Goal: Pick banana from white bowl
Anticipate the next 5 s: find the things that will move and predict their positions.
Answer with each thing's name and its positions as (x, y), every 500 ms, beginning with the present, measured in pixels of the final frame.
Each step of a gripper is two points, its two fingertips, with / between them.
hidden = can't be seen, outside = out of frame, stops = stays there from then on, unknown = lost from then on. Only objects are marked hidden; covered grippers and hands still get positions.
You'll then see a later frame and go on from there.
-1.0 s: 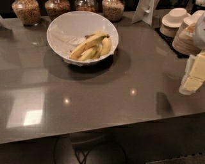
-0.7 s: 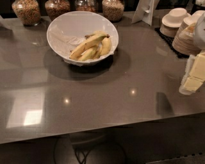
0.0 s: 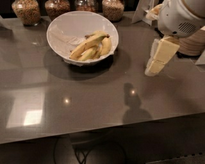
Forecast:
robot gripper: (149, 74)/(147, 17) (120, 64)/(115, 10) (95, 56)/(86, 7) (94, 55)/(87, 8) (92, 55)/(89, 12) (93, 53)/(92, 22) (93, 53)/(94, 28) (94, 50)/(94, 35) (94, 46)/(94, 37) (94, 44)/(94, 34) (94, 42)/(94, 32)

